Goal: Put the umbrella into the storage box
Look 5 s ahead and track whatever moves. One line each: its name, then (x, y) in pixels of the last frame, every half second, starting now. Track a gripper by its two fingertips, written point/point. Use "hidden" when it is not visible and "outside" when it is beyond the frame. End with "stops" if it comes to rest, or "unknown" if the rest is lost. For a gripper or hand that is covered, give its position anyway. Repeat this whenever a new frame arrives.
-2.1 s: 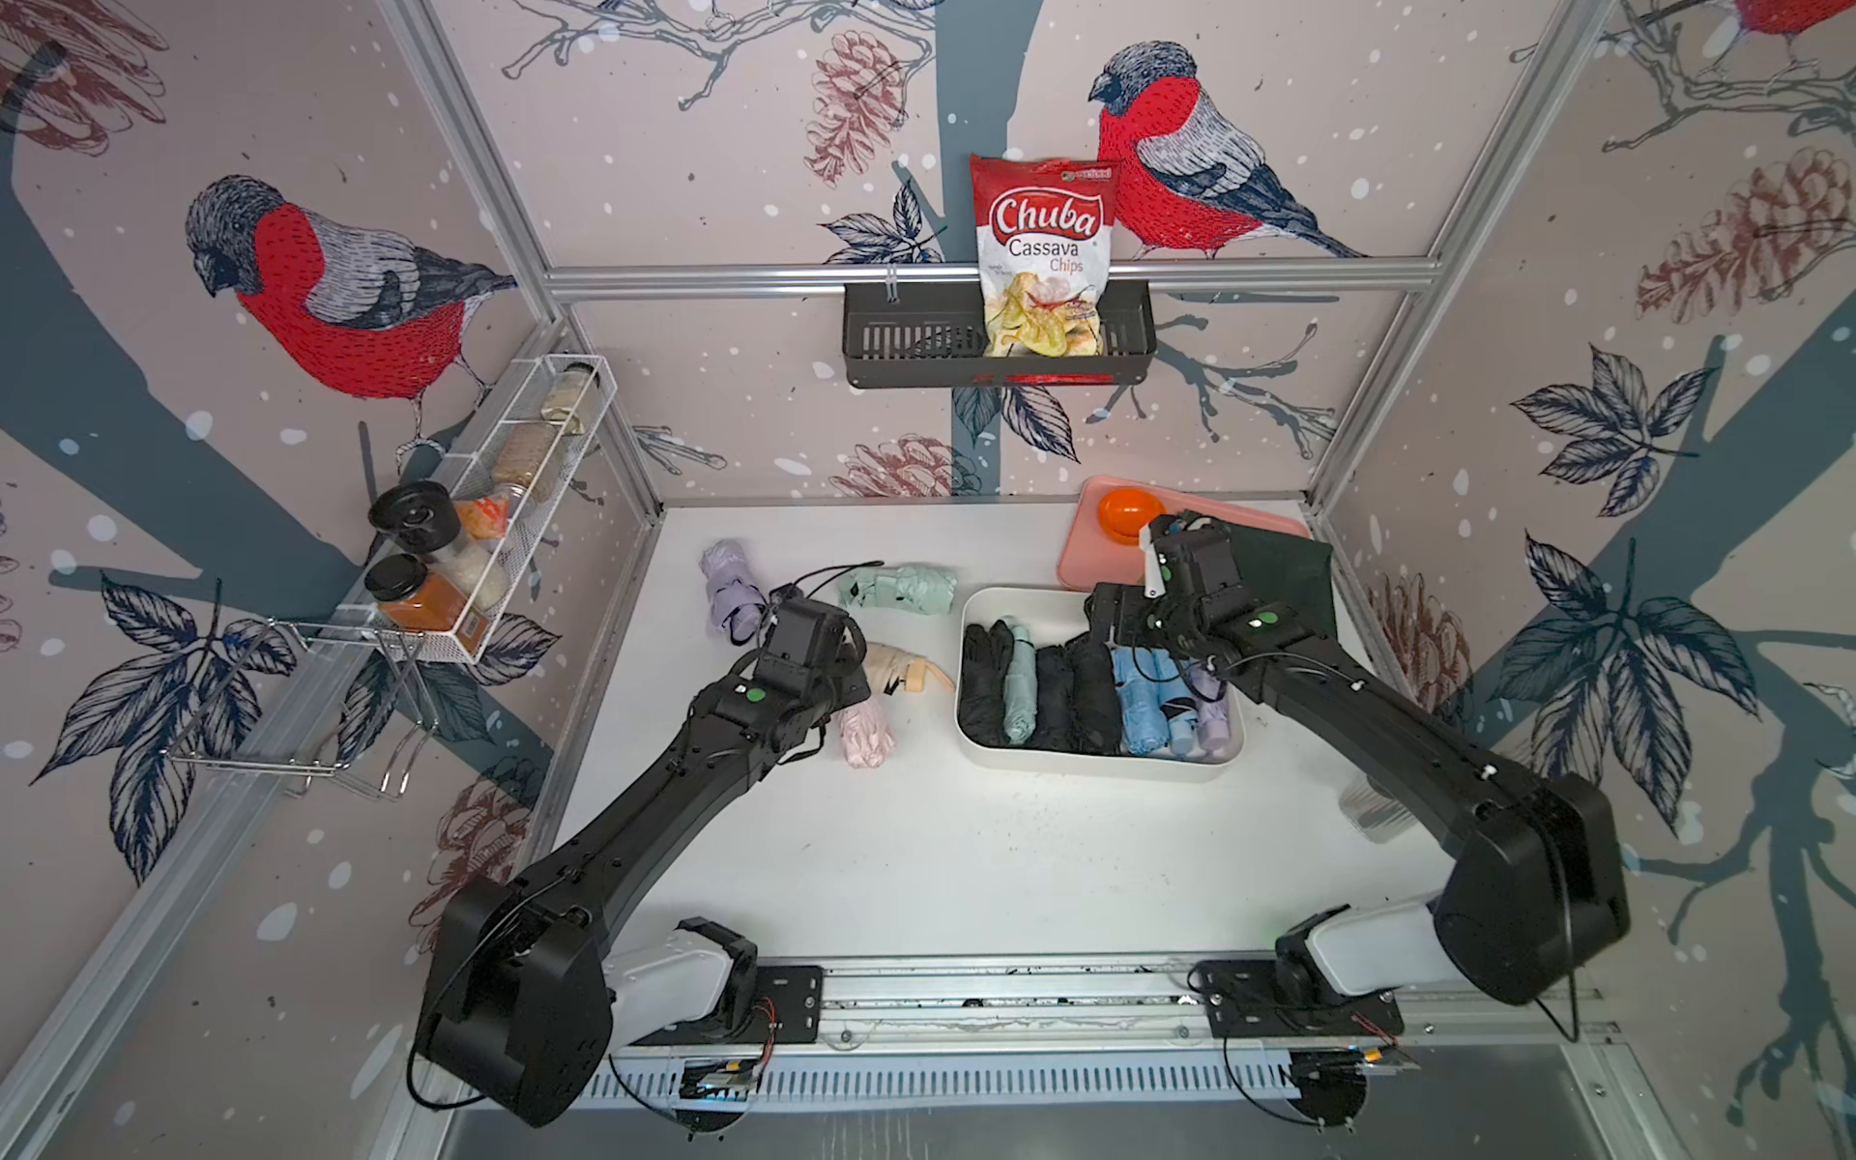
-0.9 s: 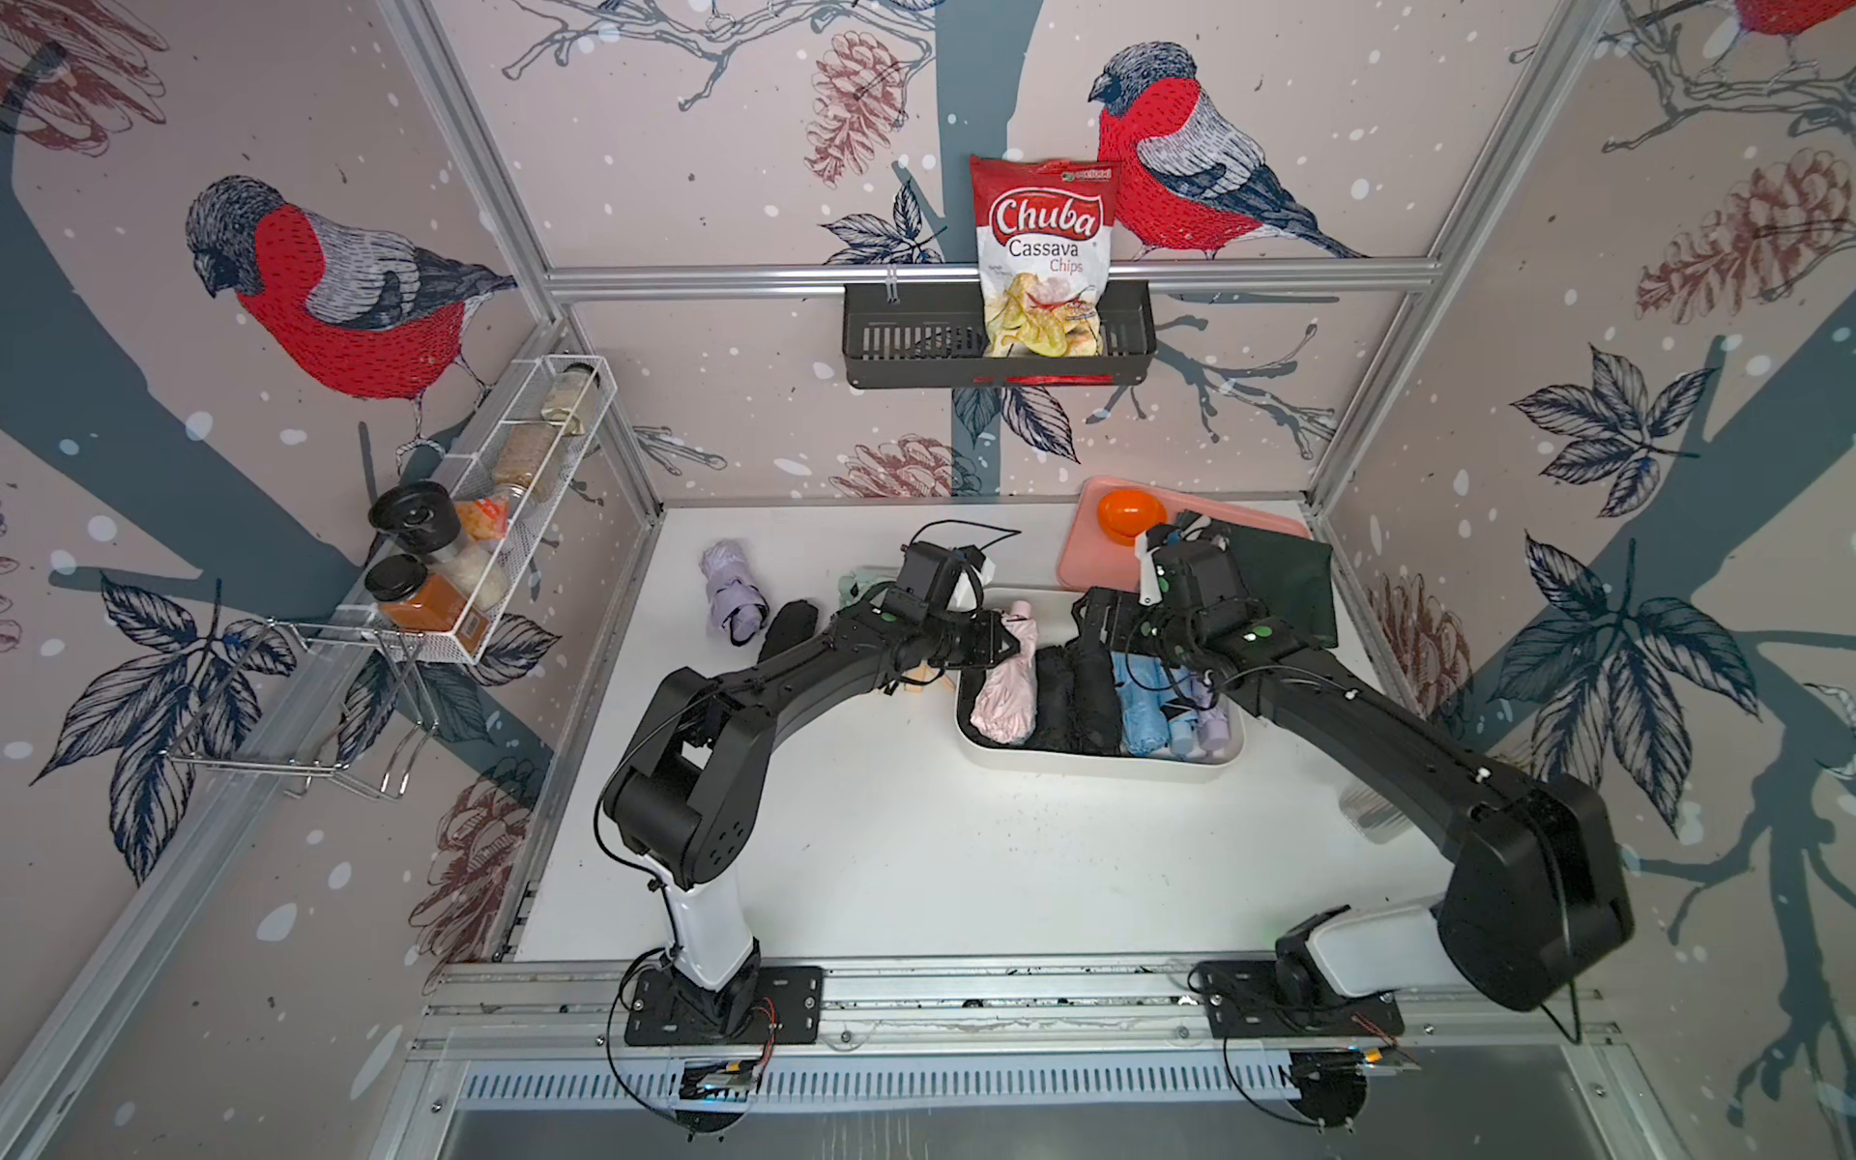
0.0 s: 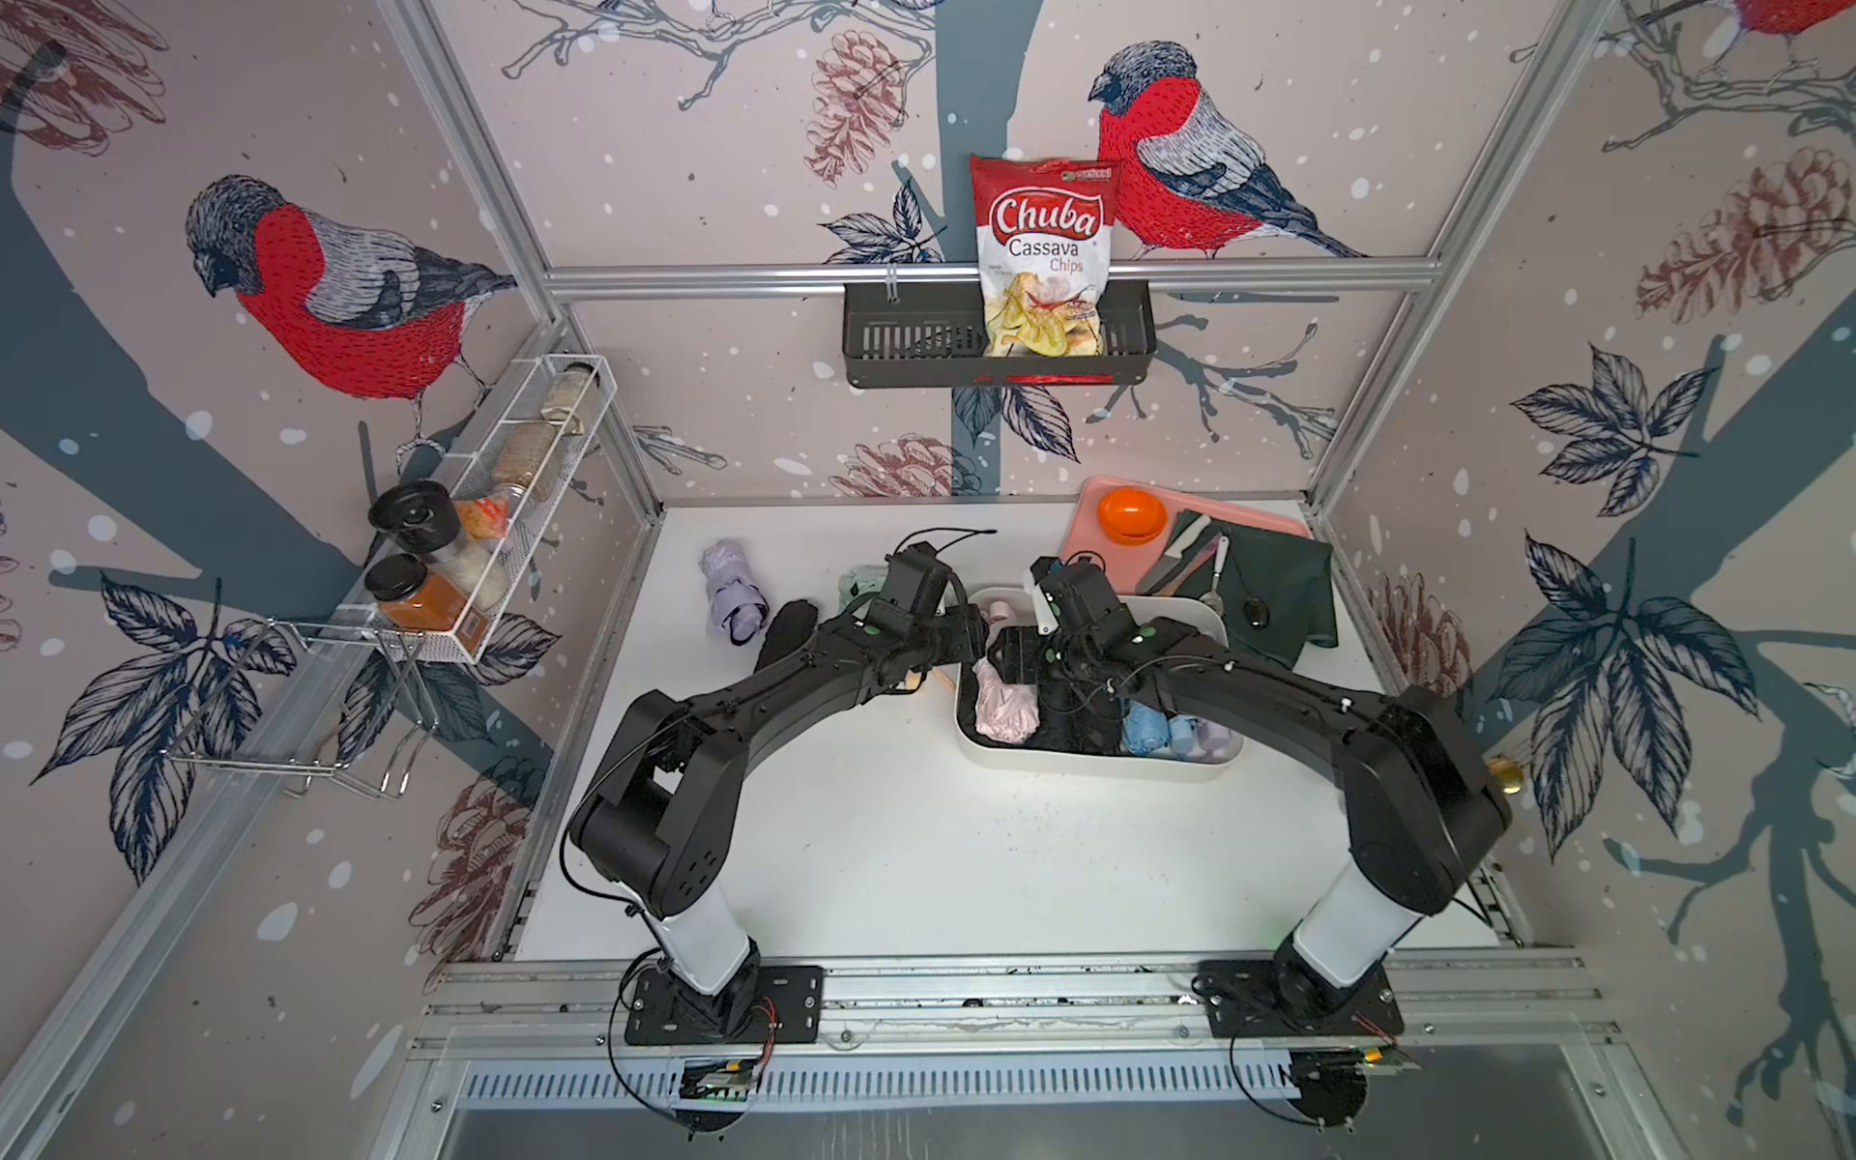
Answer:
beige folded umbrella: (876, 664) (876, 664) (876, 664) (876, 664) (876, 663) (879, 656) (881, 646) (883, 636) (899, 626) (934, 619) (969, 612)
robot's left gripper: (945, 636)/(986, 629) (902, 625)/(944, 615) (868, 639)/(912, 626) (829, 671)/(890, 642) (813, 695)/(867, 655) (823, 680)/(868, 646) (835, 654)/(840, 650) (838, 641)/(843, 639) (886, 609)/(891, 607) (923, 602)/(928, 600) (913, 604)/(964, 593)
robot's right gripper: (989, 655)/(1032, 654) (995, 667)/(1023, 669) (1000, 667)/(1032, 672) (1001, 661)/(1050, 666) (1001, 651)/(1066, 653) (1016, 638)/(1082, 641) (1025, 634)/(1089, 638) (1011, 629)/(1073, 630) (951, 646)/(995, 639) (940, 645)/(973, 641) (970, 634)/(980, 634)

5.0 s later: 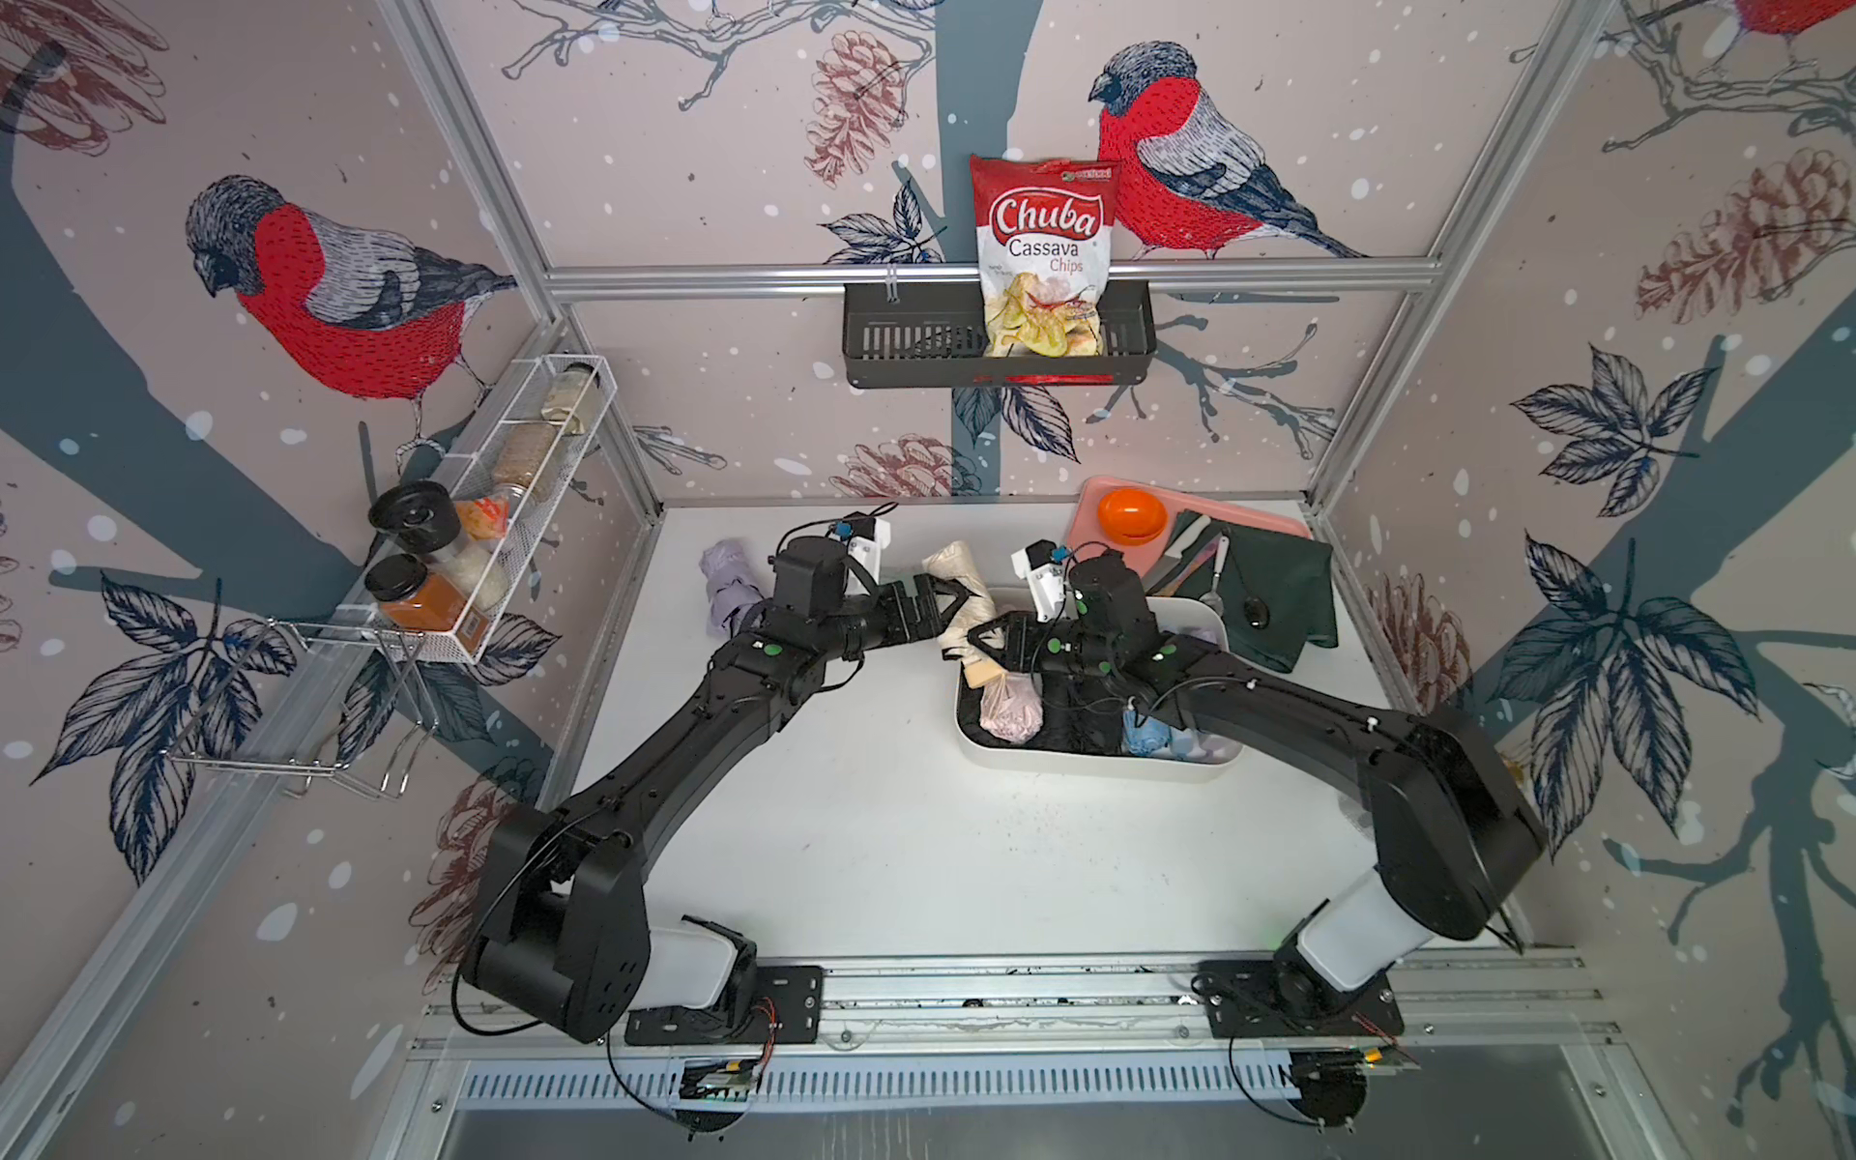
beige folded umbrella: (969, 612) (1025, 638) (1068, 660) (1061, 668) (1061, 670) stops
robot's left gripper: (913, 604)/(964, 593) (889, 597)/(946, 587) (899, 619)/(953, 603) (906, 619)/(958, 604) (906, 619)/(958, 603) (907, 620)/(959, 604) (907, 619)/(960, 603) (897, 617)/(950, 598) (886, 616)/(941, 599) (873, 616)/(929, 598) (847, 623)/(903, 600)
robot's right gripper: (970, 634)/(980, 634) (1061, 637)/(1070, 641) (1068, 678)/(1076, 684) (1057, 682)/(1067, 690) (1061, 666)/(1094, 684) (1063, 702)/(1081, 708) (1066, 713)/(1083, 718) (1069, 698)/(1105, 709) (1085, 621)/(1099, 626) (1050, 641)/(1059, 644) (1043, 663)/(1049, 666)

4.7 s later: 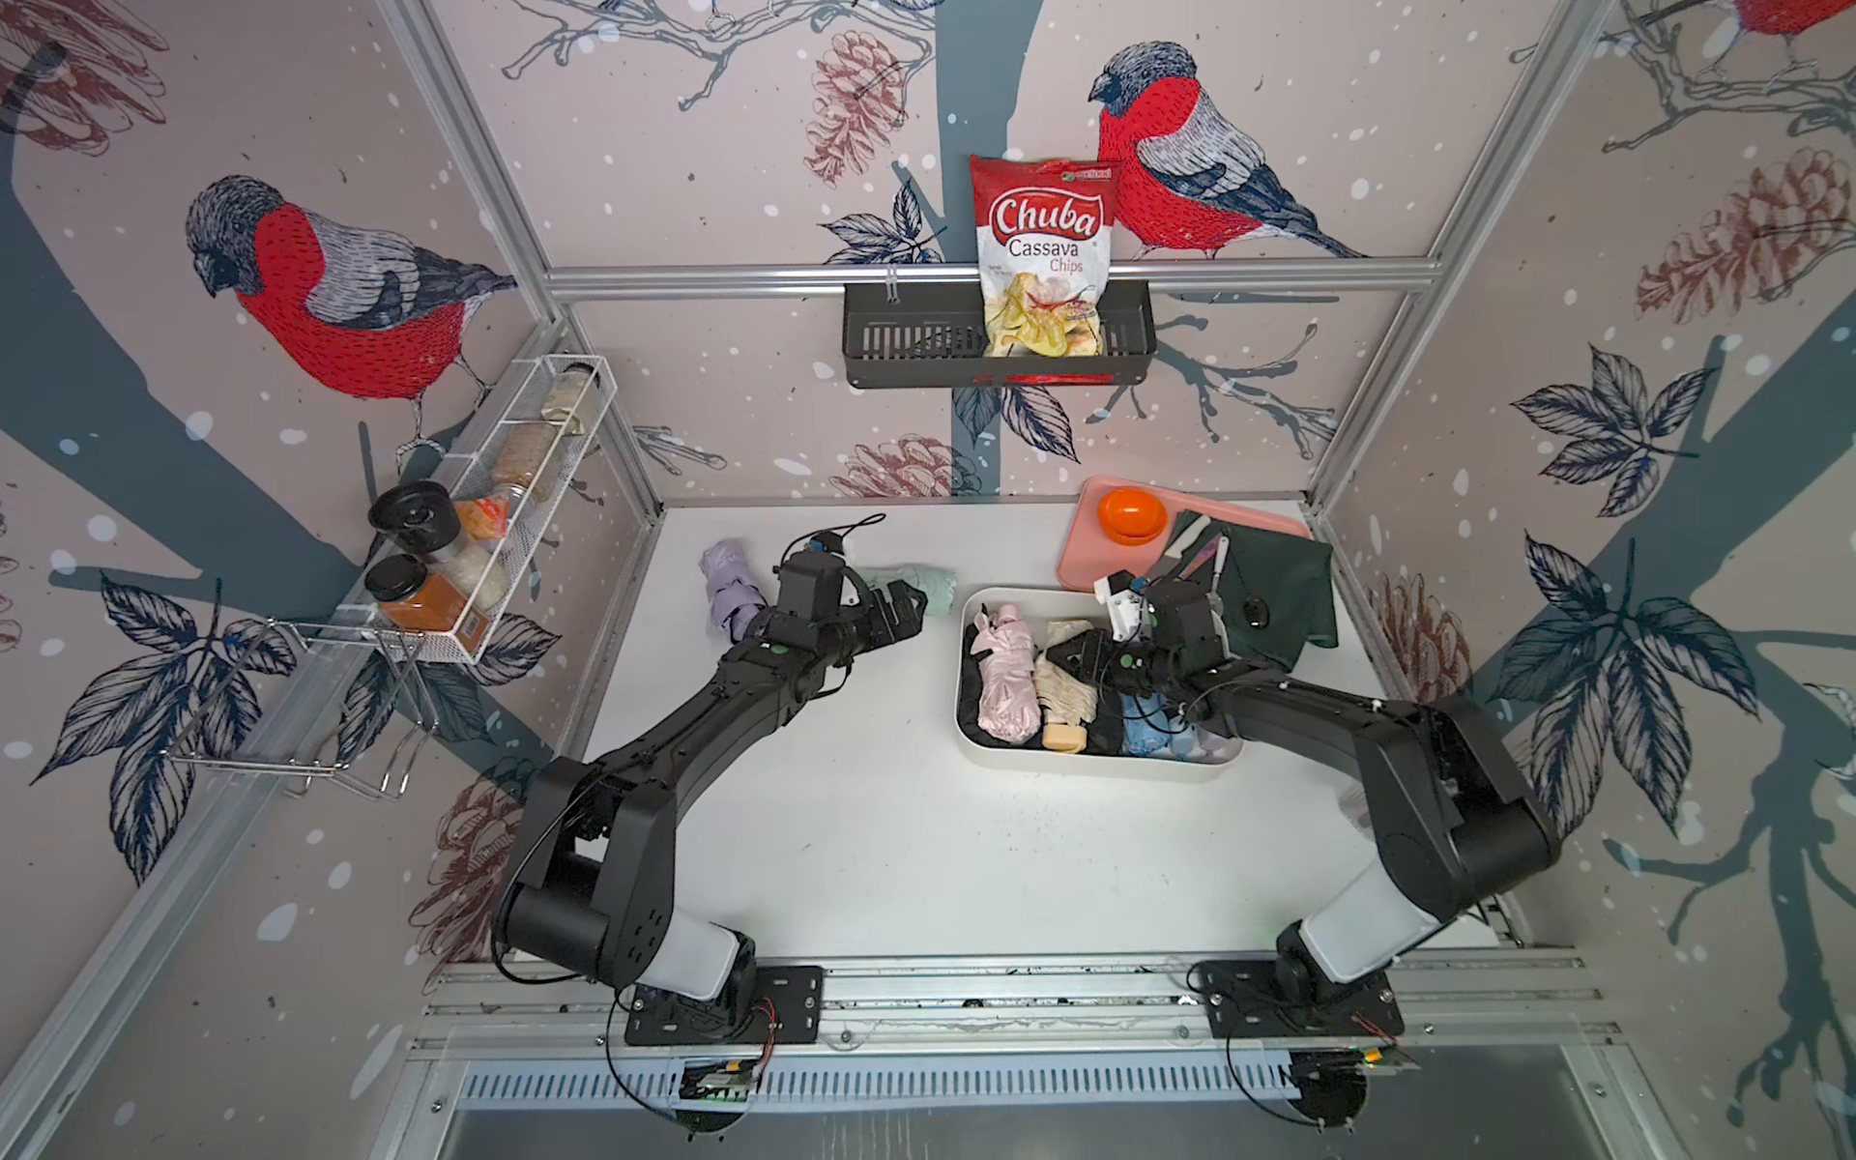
black folded umbrella: hidden (783, 650) (783, 650) (788, 647) (791, 645) (799, 646) (868, 631) (937, 620) (962, 625) (998, 619) (1062, 613)
robot's left gripper: (867, 618)/(924, 598) (806, 633)/(863, 603) (751, 650)/(813, 630) (760, 667)/(823, 652) (765, 667)/(818, 651) (779, 665)/(808, 656) (858, 631)/(889, 625) (937, 630)/(967, 633) (956, 634)/(986, 639) (953, 627)/(1014, 638) (953, 607)/(1014, 624)
robot's right gripper: (1048, 654)/(1057, 658) (1038, 666)/(1049, 670) (1044, 638)/(1069, 643) (1043, 633)/(1071, 637) (1037, 631)/(1065, 635) (1041, 633)/(1069, 637) (1036, 610)/(1065, 619) (985, 571)/(1023, 579) (961, 575)/(996, 582) (980, 579)/(991, 581) (1085, 568)/(1095, 571)

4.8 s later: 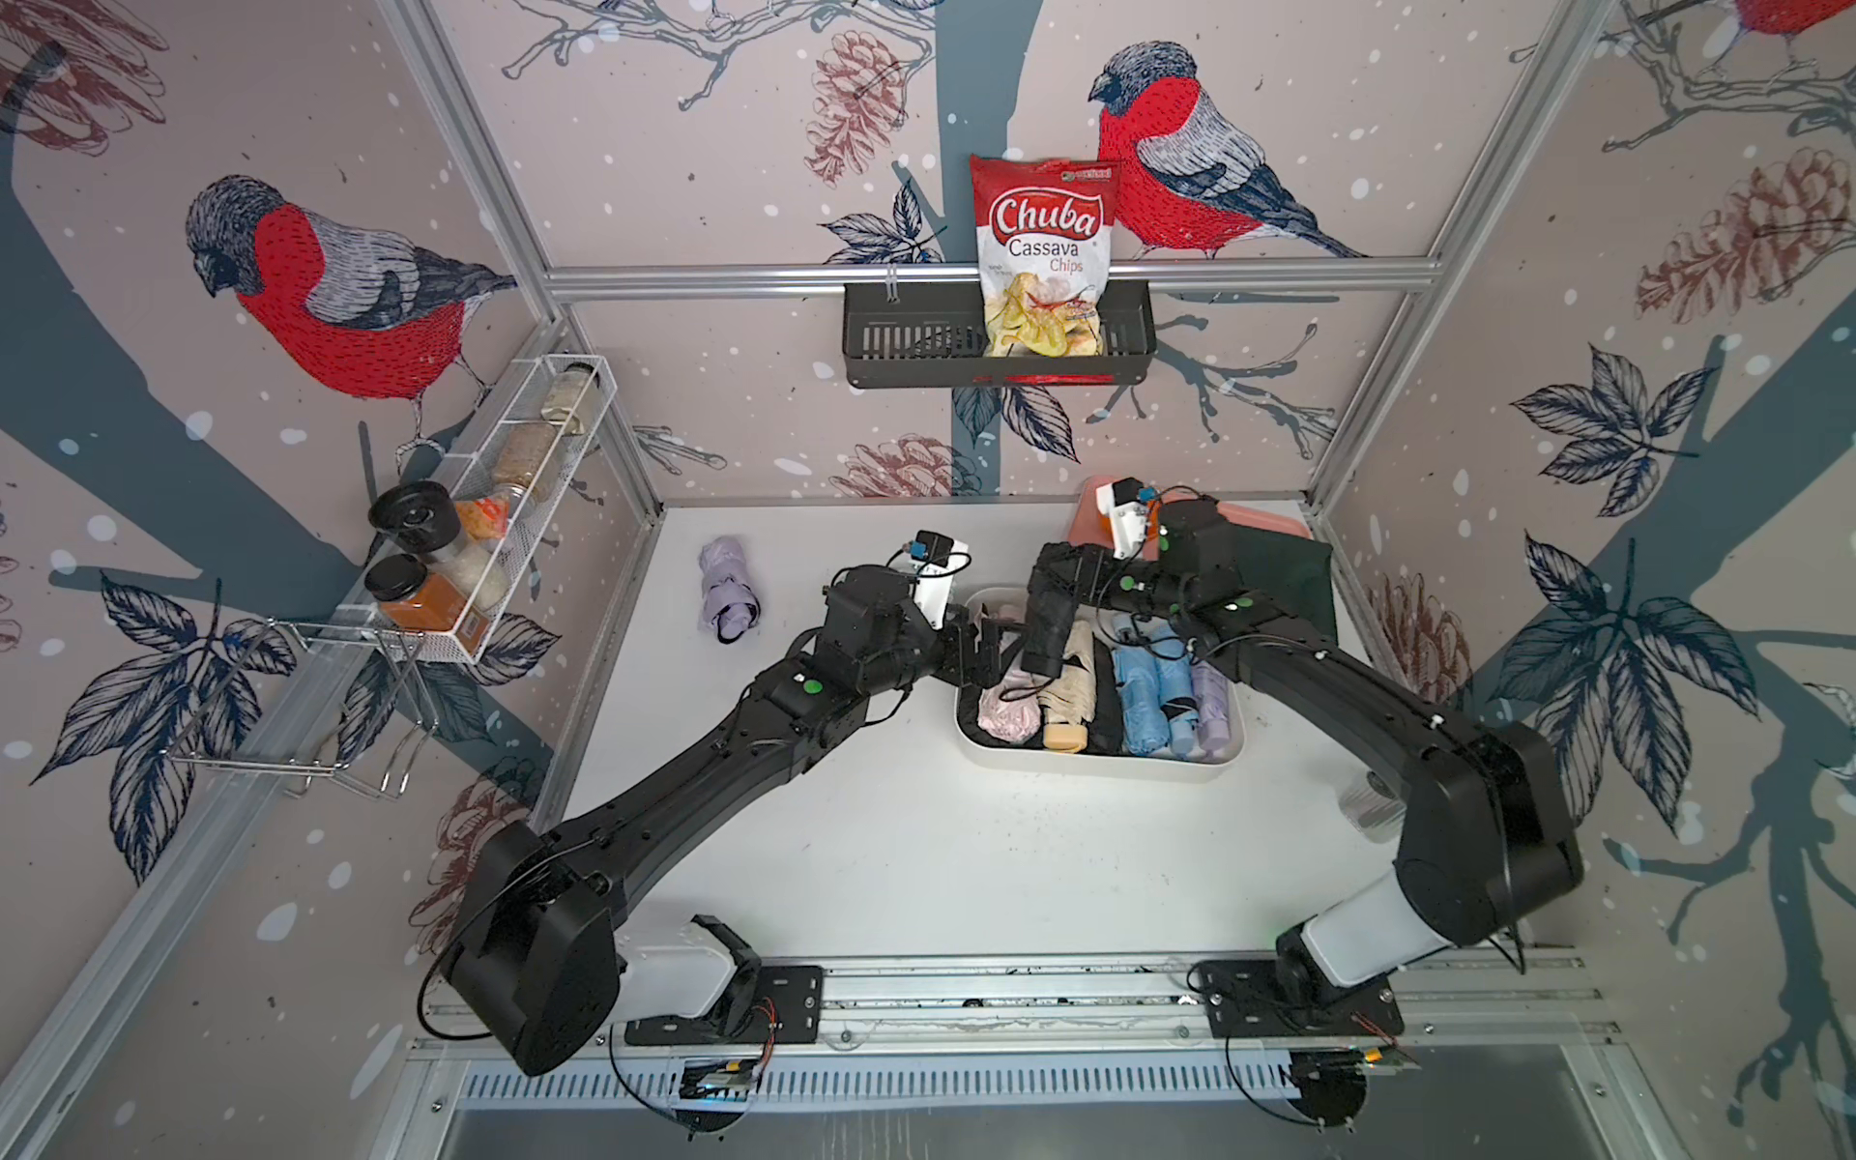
black folded umbrella: (1047, 609) (1084, 619) (1121, 629) (1140, 643) (1132, 662) (1120, 678) stops
robot's left gripper: (969, 613)/(1028, 631) (922, 612)/(983, 615) (919, 615)/(979, 615) (923, 619)/(982, 618) (921, 619)/(980, 618) (920, 619)/(979, 616) (918, 618)/(977, 615) (915, 620)/(974, 615) (912, 619)/(971, 614) (857, 593)/(919, 577) (825, 519)/(881, 518)
robot's right gripper: (1039, 563)/(1051, 566) (1126, 608)/(1135, 612) (1131, 621)/(1141, 625) (1130, 588)/(1140, 591) (1110, 626)/(1118, 629) (1100, 637)/(1113, 644) (1106, 630)/(1137, 638) (1116, 651)/(1131, 655) (1109, 649)/(1139, 660) (1120, 641)/(1155, 651) (1126, 619)/(1187, 637)

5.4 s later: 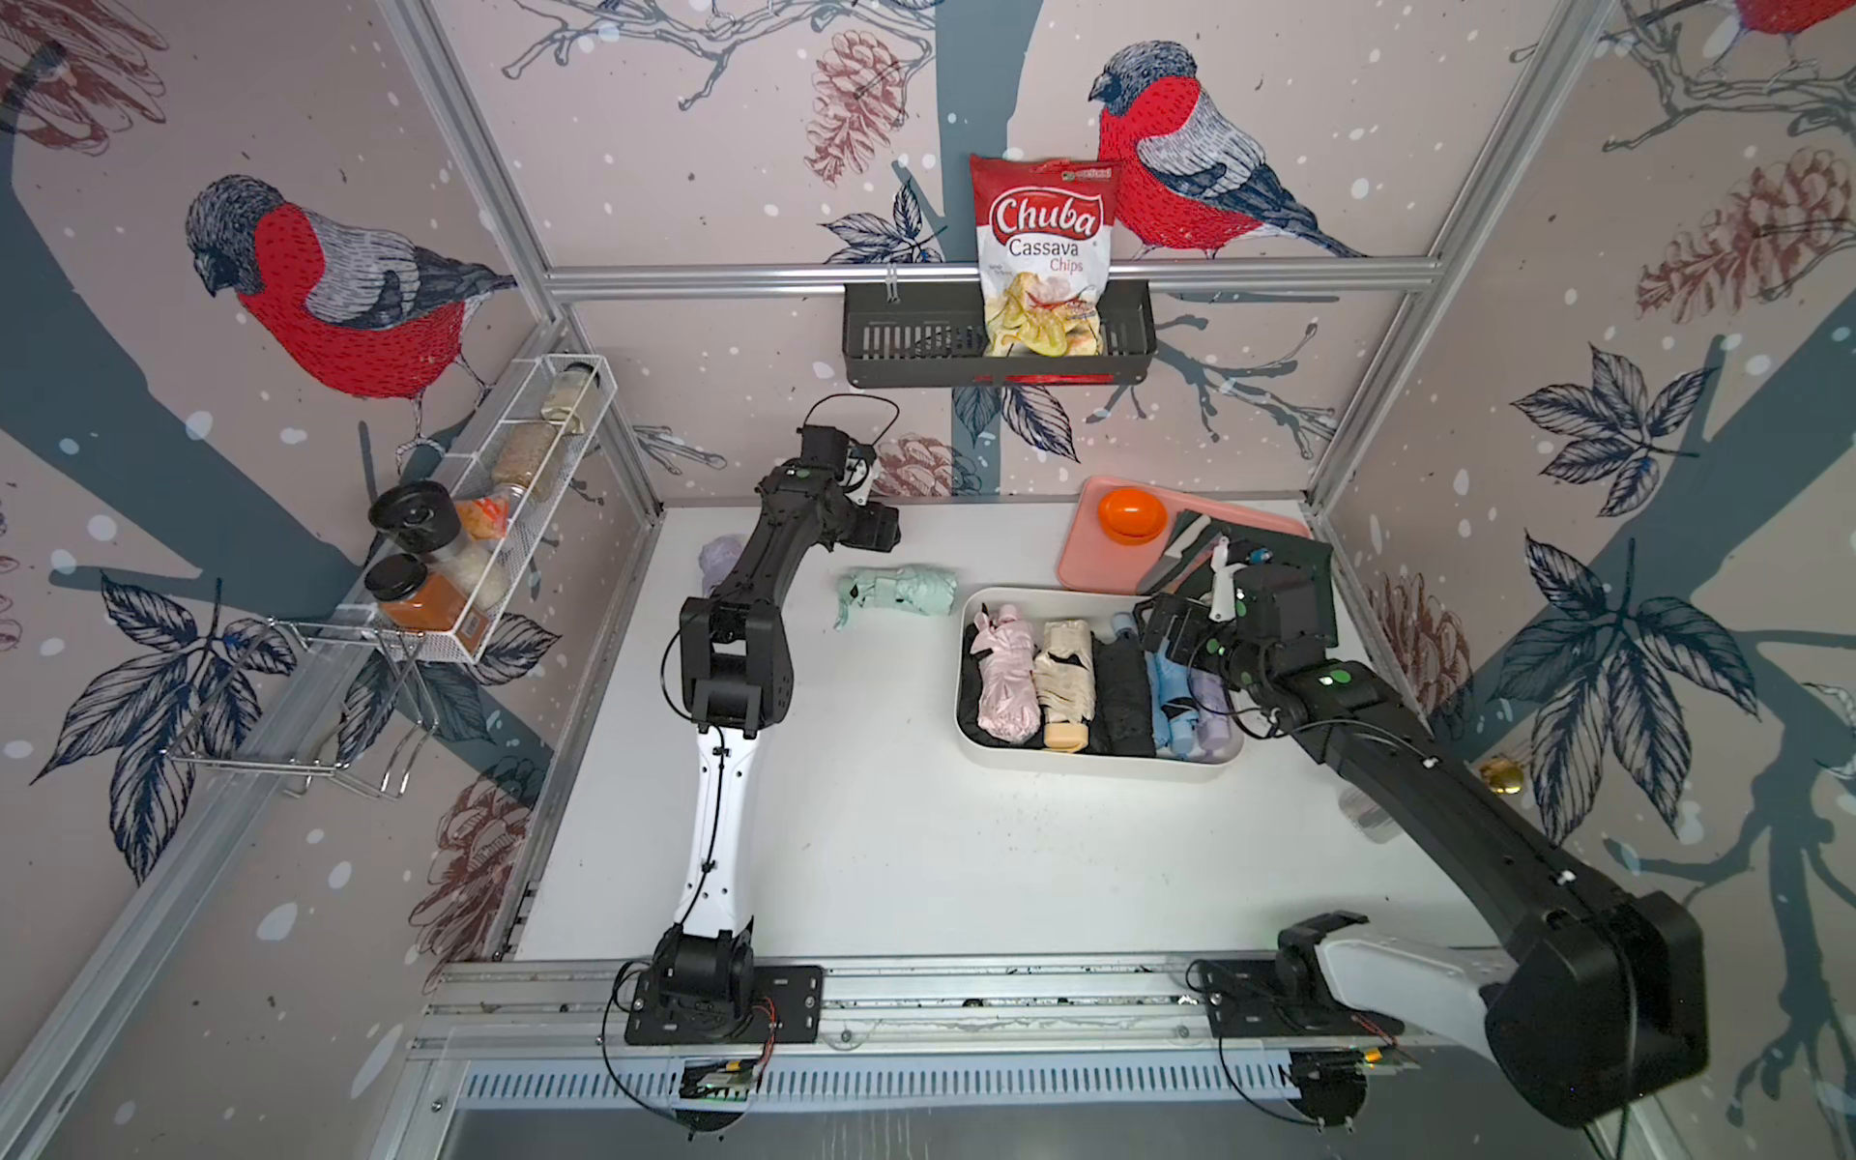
mint green folded umbrella: (899, 589) (899, 589) (901, 589) (902, 581) (902, 547) (951, 533) (1034, 564) (1061, 577) (1065, 577) (1114, 575) (1195, 631)
robot's left gripper: (853, 531)/(899, 538) (870, 557)/(908, 594) (882, 557)/(912, 605) (896, 576)/(909, 594) (896, 550)/(908, 559) (955, 539)/(967, 540) (1043, 568)/(1051, 569) (1068, 580)/(1075, 582) (1067, 582)/(1077, 584) (1014, 567)/(1051, 572) (933, 557)/(987, 558)
robot's right gripper: (1136, 610)/(1199, 629) (1140, 608)/(1204, 627) (1146, 608)/(1210, 628) (1144, 614)/(1207, 633) (1142, 618)/(1204, 637) (1137, 606)/(1183, 619) (1101, 571)/(1130, 573) (1072, 551)/(1096, 551) (1070, 549)/(1076, 548) (1133, 544)/(1138, 544) (1210, 599)/(1220, 602)

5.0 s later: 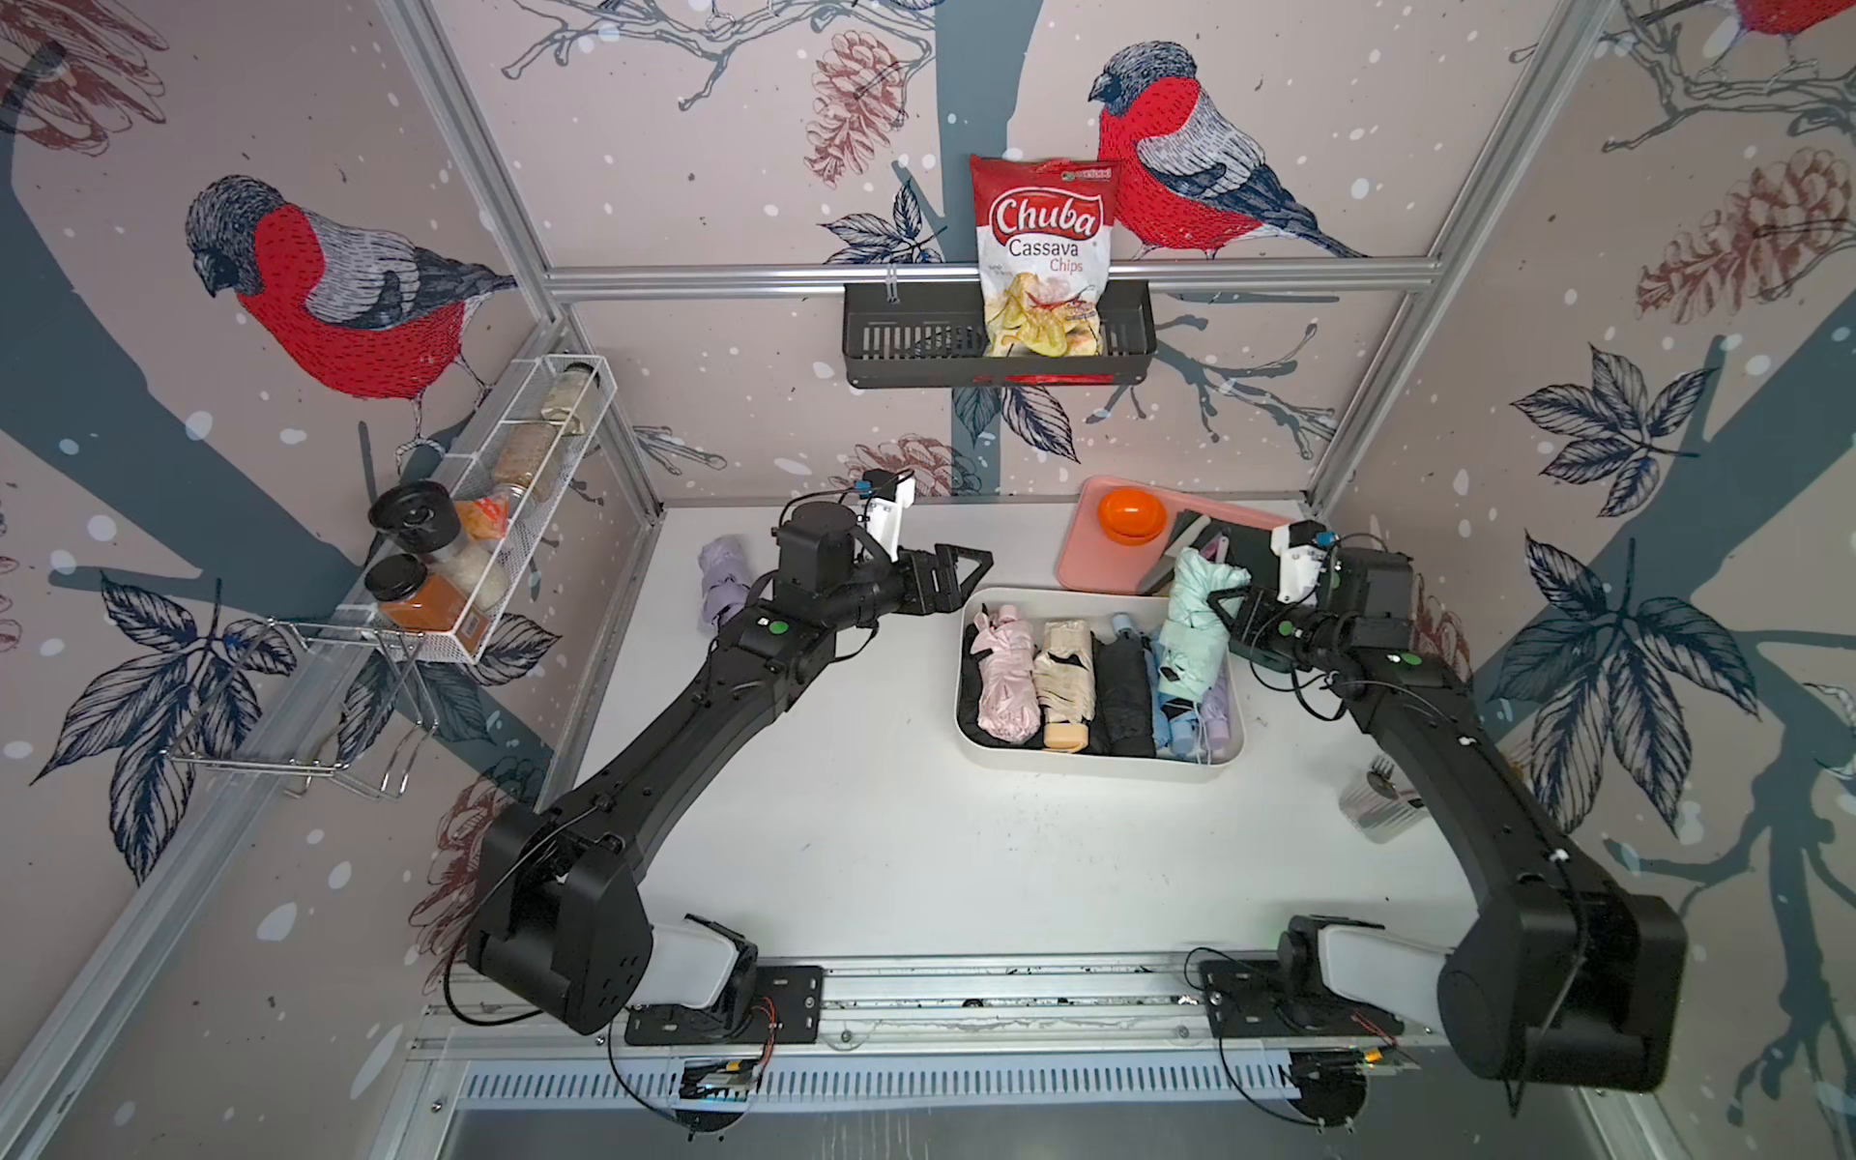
mint green folded umbrella: (1195, 629) (1192, 650) (1195, 623) (1188, 650) (1174, 672) (1165, 685) stops
robot's left gripper: (936, 558)/(989, 559) (901, 554)/(960, 552) (896, 554)/(955, 550) (888, 552)/(947, 547) (876, 550)/(934, 543) (854, 560)/(914, 546) (799, 570)/(863, 546) (705, 555)/(768, 524) (693, 559)/(748, 532) (709, 596)/(758, 567) (726, 600)/(746, 588)
robot's right gripper: (1211, 597)/(1220, 600) (1205, 621)/(1215, 624) (1209, 593)/(1220, 595) (1199, 623)/(1209, 626) (1183, 644)/(1193, 647) (1169, 657)/(1179, 660) (1163, 651)/(1195, 662) (1176, 630)/(1229, 649) (1186, 605)/(1244, 624) stops

